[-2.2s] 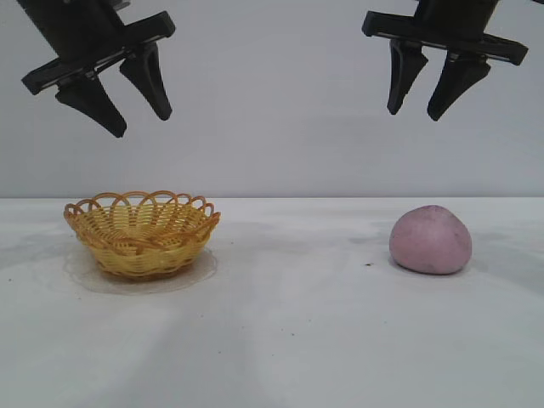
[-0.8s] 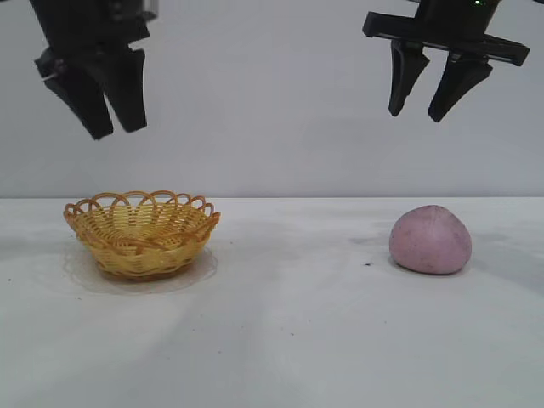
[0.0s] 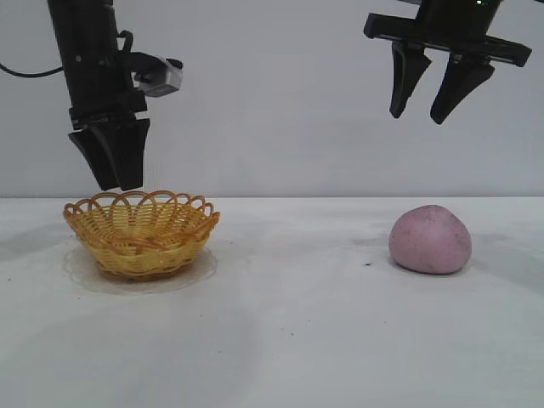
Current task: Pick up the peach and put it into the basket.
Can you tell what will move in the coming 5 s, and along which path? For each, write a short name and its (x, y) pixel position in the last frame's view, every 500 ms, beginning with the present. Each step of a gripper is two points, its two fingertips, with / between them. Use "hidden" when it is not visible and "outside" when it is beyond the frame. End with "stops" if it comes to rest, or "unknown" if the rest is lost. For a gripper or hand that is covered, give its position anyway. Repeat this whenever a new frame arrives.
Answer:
yellow wicker basket: (141, 235) (141, 235) (159, 230) (181, 204) (220, 198) (251, 219) (257, 234) (256, 241) stops
left gripper: (109, 189)/(131, 189) (107, 207)/(131, 218) (119, 212)/(129, 217) (119, 181)/(129, 181) (134, 194)/(146, 188) (157, 230)/(170, 221) (155, 227)/(190, 203) (137, 202)/(204, 159) (30, 166)/(97, 143) outside outside
right gripper: (395, 117)/(438, 123) (396, 117)/(439, 123) (396, 117)/(439, 123) (398, 118)/(440, 124) (398, 118)/(441, 124) (398, 126)/(440, 131) (398, 131)/(439, 135) stops

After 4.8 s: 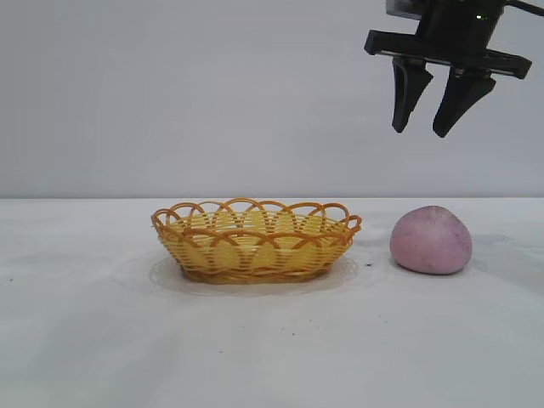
pink peach: (430, 241) (430, 241) (430, 241) (430, 241) (430, 241) (430, 241) (430, 241) (431, 243) (421, 201) (325, 152) (285, 170)
right gripper: (399, 132)/(441, 137) (400, 134)/(443, 138) (402, 135)/(445, 140) (403, 136)/(446, 140) (416, 144)/(460, 147) (429, 151)/(473, 153) (409, 185)/(454, 184) (405, 229)/(437, 222) (413, 190)/(431, 182) (322, 136)/(338, 130) (289, 127)/(316, 124)

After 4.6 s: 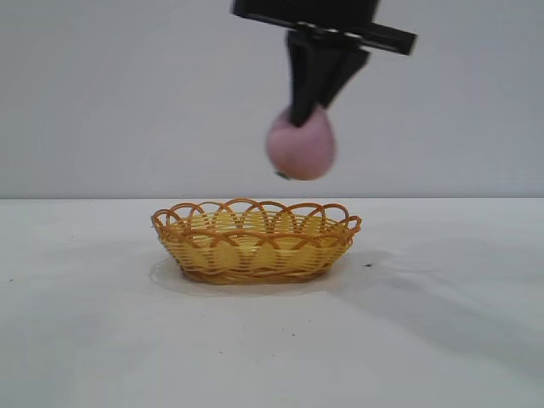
pink peach: (301, 143) (281, 177) (261, 211) (250, 229) stops
right gripper: (298, 126)/(314, 120) (286, 127)/(316, 125) (274, 129)/(317, 130) (339, 129)/(388, 130) (478, 130)/(508, 128) (536, 133)/(542, 131) outside outside outside outside outside

